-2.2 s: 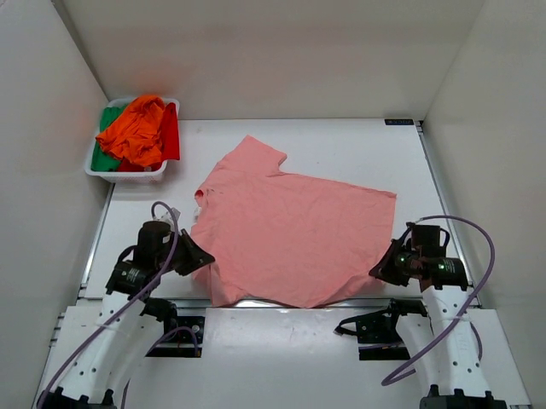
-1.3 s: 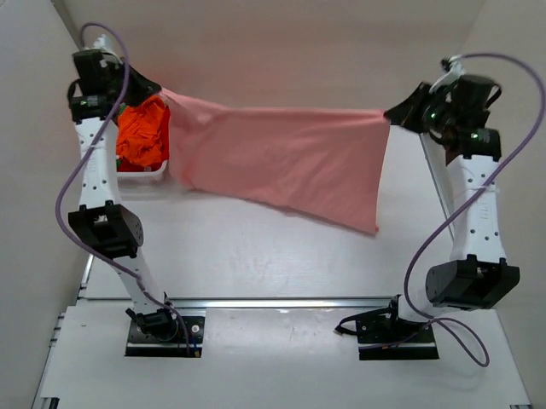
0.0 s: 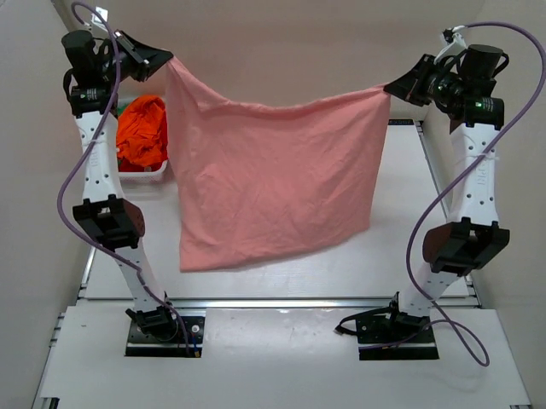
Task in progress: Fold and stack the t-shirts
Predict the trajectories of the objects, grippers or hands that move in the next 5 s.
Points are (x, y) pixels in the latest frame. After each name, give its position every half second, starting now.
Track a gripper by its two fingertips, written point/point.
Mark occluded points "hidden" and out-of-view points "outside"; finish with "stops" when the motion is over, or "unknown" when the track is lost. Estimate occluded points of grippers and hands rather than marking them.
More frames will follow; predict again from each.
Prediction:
pink t-shirt: (271, 175) (257, 118) (278, 189) (286, 217) (281, 191) (262, 157) (260, 182) (273, 132) (278, 134) (280, 204) (278, 200)
robot's left gripper: (171, 49)/(171, 49) (154, 23)/(154, 23) (217, 232)/(217, 232) (213, 251)/(213, 251) (195, 109)/(195, 109) (145, 56)/(145, 56) (170, 63)/(170, 63) (124, 3)/(124, 3) (193, 95)/(193, 95) (203, 226)/(203, 226) (206, 163)/(206, 163)
robot's right gripper: (386, 89)/(386, 89) (408, 96)/(408, 96) (366, 229)/(366, 229) (367, 271)/(367, 271) (379, 172)/(379, 172) (407, 130)/(407, 130) (393, 113)/(393, 113) (410, 60)/(410, 60) (401, 133)/(401, 133) (371, 231)/(371, 231) (368, 185)/(368, 185)

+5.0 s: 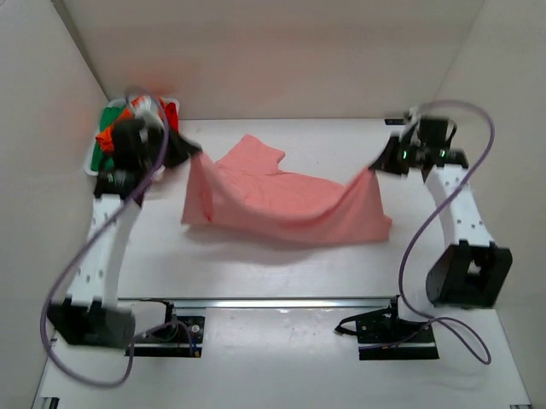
pink t-shirt: (278, 199) (254, 138) (247, 157) (267, 181) (274, 116) (279, 151) (281, 217) (281, 218) (282, 216) stops
robot's left gripper: (201, 141)/(201, 141) (156, 46)/(156, 46) (138, 39)/(138, 39) (162, 26)/(162, 26) (154, 11)/(154, 11) (207, 150)/(207, 150) (214, 225)/(214, 225) (210, 217)/(211, 217) (204, 195)/(204, 195) (203, 184)/(203, 184) (201, 178)/(201, 178)
robot's right gripper: (370, 167)/(370, 167) (412, 110)/(412, 110) (420, 105)/(420, 105) (398, 93)/(398, 93) (423, 66)/(423, 66) (389, 165)/(389, 165) (369, 240)/(369, 240) (376, 257)/(376, 257) (378, 257)/(378, 257) (378, 255)/(378, 255) (381, 252)/(381, 252)

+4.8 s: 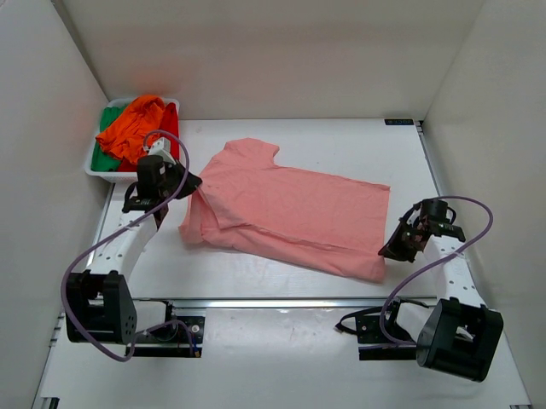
robot's left gripper: (201, 178)/(201, 178) (202, 176)/(202, 176) (196, 174)/(207, 168) (182, 172)/(195, 166) (177, 230)/(192, 219) (182, 236)/(194, 224) (192, 231)/(192, 230) (185, 234)/(185, 233) (179, 233)/(179, 233) (182, 233)/(182, 233) (187, 239)/(187, 238)
robot's right gripper: (380, 253)/(380, 253) (381, 250)/(381, 250) (377, 242)/(385, 247) (370, 217)/(383, 224) (362, 226)/(374, 232) (361, 231)/(373, 237) (361, 232)/(372, 239) (356, 245)/(363, 248) (359, 261)/(365, 263) (373, 251)/(379, 253) (381, 234)/(386, 235)

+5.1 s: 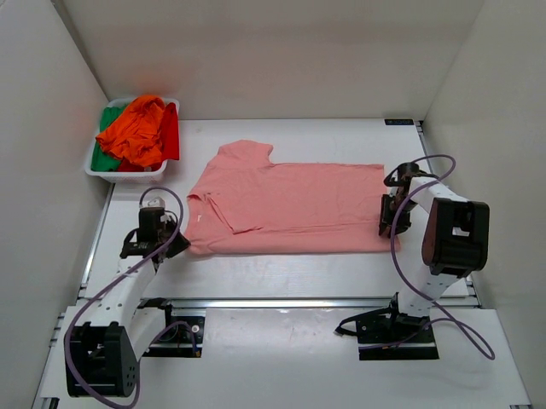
pink t-shirt: (287, 204) (288, 205) (290, 206) (295, 207) (296, 211) (294, 217) (290, 219) stops
robot's left gripper: (188, 242)/(188, 242) (179, 240)/(188, 234) (186, 248)/(191, 244) (208, 207)/(212, 205) (217, 241)/(221, 239) (204, 256)/(208, 255) (193, 264)/(196, 264) (189, 213)/(198, 211) (206, 154)/(217, 149) (221, 154)/(233, 146) (229, 161)/(235, 157)
robot's right gripper: (382, 234)/(388, 235) (384, 234)/(390, 235) (387, 235)/(393, 237) (378, 227)/(390, 228) (363, 240)/(373, 241) (360, 254)/(370, 255) (355, 254)/(365, 254) (346, 244)/(359, 243) (348, 197)/(362, 198) (356, 194)/(369, 196) (369, 185)/(391, 192)

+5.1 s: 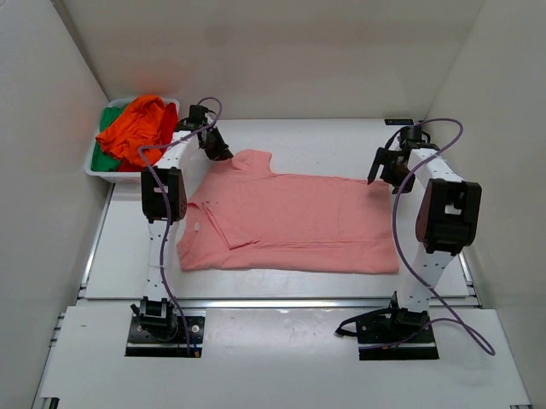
pink t-shirt: (287, 219) (287, 219) (287, 218) (287, 222) (287, 233) (287, 237) (286, 238) (286, 238) (286, 237) (288, 229) (287, 214)
robot's left gripper: (232, 160)/(233, 159) (237, 164)/(238, 164) (232, 140)/(233, 139) (225, 191)/(226, 190) (214, 207)/(215, 206) (211, 225)/(212, 225) (204, 236)/(209, 234) (202, 210)/(211, 205) (220, 217)/(231, 212) (234, 208)/(244, 204) (266, 162)/(274, 160)
robot's right gripper: (369, 184)/(390, 192) (375, 182)/(379, 184) (374, 179)/(374, 179) (377, 193)/(377, 193) (381, 213)/(381, 213) (382, 227)/(382, 227) (382, 230)/(386, 232) (386, 214)/(395, 218) (362, 211)/(371, 213) (346, 240)/(355, 242) (299, 266)/(309, 269)

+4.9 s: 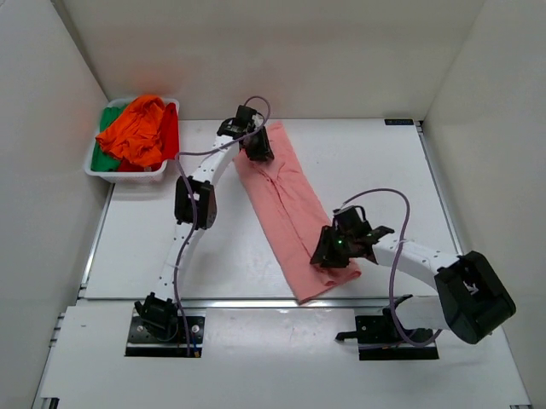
pink t-shirt: (291, 214) (274, 215) (275, 215) (275, 215) (275, 215) (274, 217) (274, 214) (274, 194) (274, 190) stops
robot's left gripper: (264, 161)/(272, 158) (268, 160)/(277, 156) (260, 117)/(272, 109) (237, 263)/(253, 260) (233, 289)/(249, 285) (250, 297)/(250, 297) (242, 287)/(243, 287) (245, 230)/(246, 229) (247, 207)/(247, 207) (232, 180)/(242, 170) (229, 244)/(248, 235)
robot's right gripper: (312, 263)/(320, 265) (263, 274)/(277, 274) (278, 234)/(297, 230) (316, 275)/(335, 277) (304, 282)/(319, 284) (302, 300)/(302, 300) (301, 291)/(301, 291) (301, 233)/(301, 233) (298, 204)/(298, 204) (300, 172)/(312, 176) (301, 235)/(318, 238)

